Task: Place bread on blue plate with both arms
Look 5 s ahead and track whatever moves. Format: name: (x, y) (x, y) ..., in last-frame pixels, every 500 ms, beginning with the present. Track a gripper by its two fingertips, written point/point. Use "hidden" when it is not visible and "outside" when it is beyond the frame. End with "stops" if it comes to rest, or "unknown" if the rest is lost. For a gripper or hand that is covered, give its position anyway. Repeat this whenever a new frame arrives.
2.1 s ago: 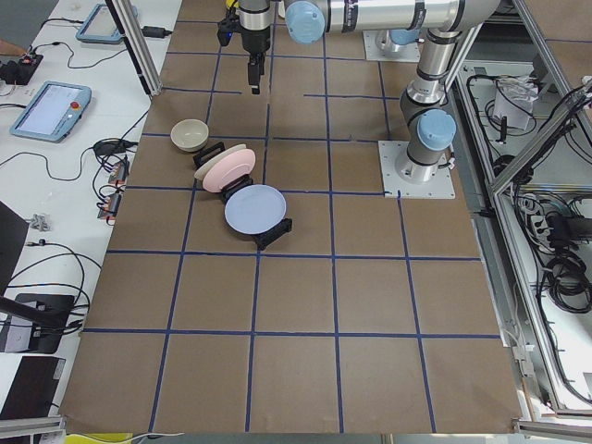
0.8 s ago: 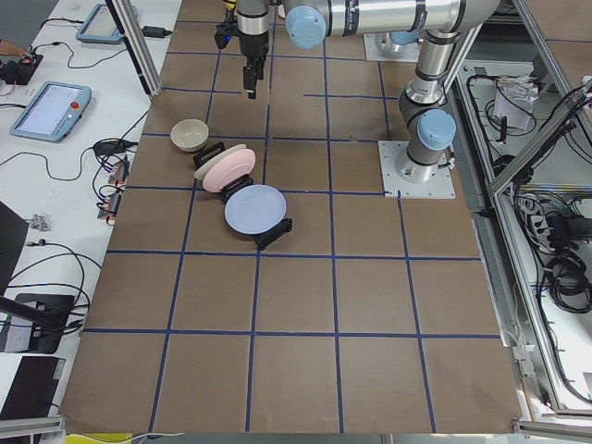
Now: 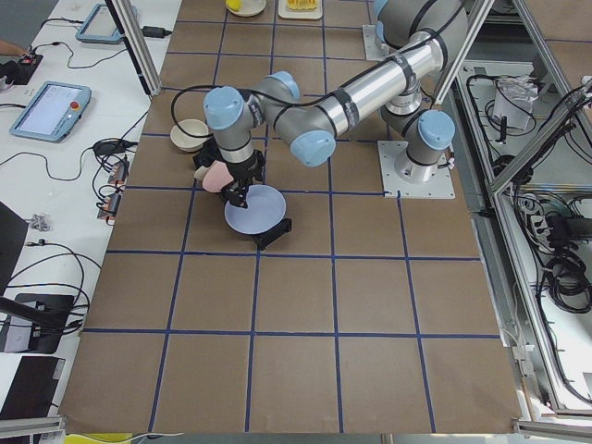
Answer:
blue plate: (255, 209) (255, 209) (255, 209) (255, 207) (255, 206) (257, 196) (264, 175) (264, 139) (256, 87) (255, 71) (257, 65)
robot's left gripper: (246, 206)/(260, 182) (231, 232)/(244, 207) (232, 238)/(244, 214) (234, 238)/(243, 219) (236, 231)/(238, 227) (233, 219)/(233, 218) (238, 197)/(239, 196) (242, 155)/(242, 153) (241, 97)/(241, 96) (245, 76)/(245, 75) (252, 76)/(252, 75)
robot's right gripper: outside (305, 3)/outside (306, 6)/outside (303, 3)/outside (303, 9)/outside (304, 7)/(304, 4) outside outside outside outside outside

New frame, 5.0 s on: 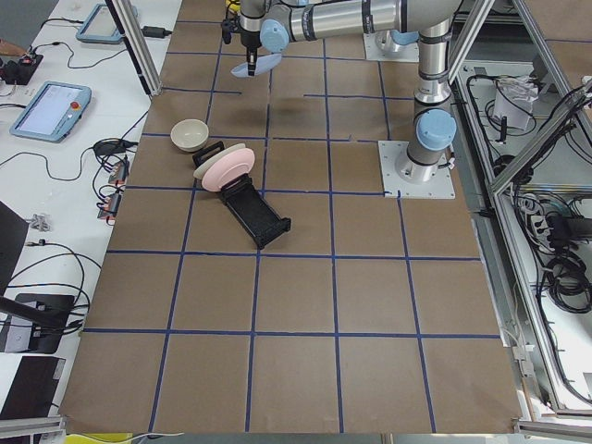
blue plate: (256, 65) (261, 67) (264, 72) (265, 79) (267, 87) stops
robot's left gripper: (251, 76)/(251, 75) (259, 76)/(259, 75) (262, 78)/(262, 78) (260, 82)/(260, 76) (245, 98)/(255, 83) (250, 118)/(256, 97) (259, 113)/(263, 91) (261, 103)/(263, 81) (264, 101)/(266, 79) stops
robot's right gripper: outside outside outside outside (291, 5)/(291, 3) (281, 44)/(280, 42) (278, 72)/(277, 71) (271, 87)/(270, 86) (273, 94)/(268, 86) (274, 92)/(266, 79) (267, 60)/(260, 46)

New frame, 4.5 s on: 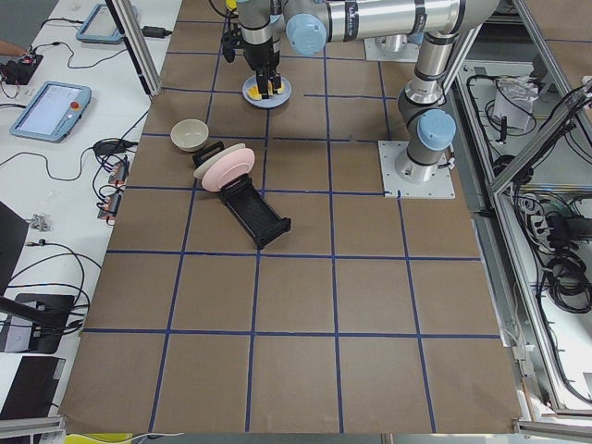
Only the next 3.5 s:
robot's left gripper: (266, 98)/(266, 77) (267, 98)/(266, 77) (268, 97)/(267, 76) (270, 95)/(270, 76) (270, 89)/(270, 71) (261, 91)/(260, 75) (257, 94)/(258, 78) (259, 88)/(259, 71)
robot's right gripper: (274, 92)/(266, 79) (266, 58)/(260, 44) (272, 11)/outside outside outside stops

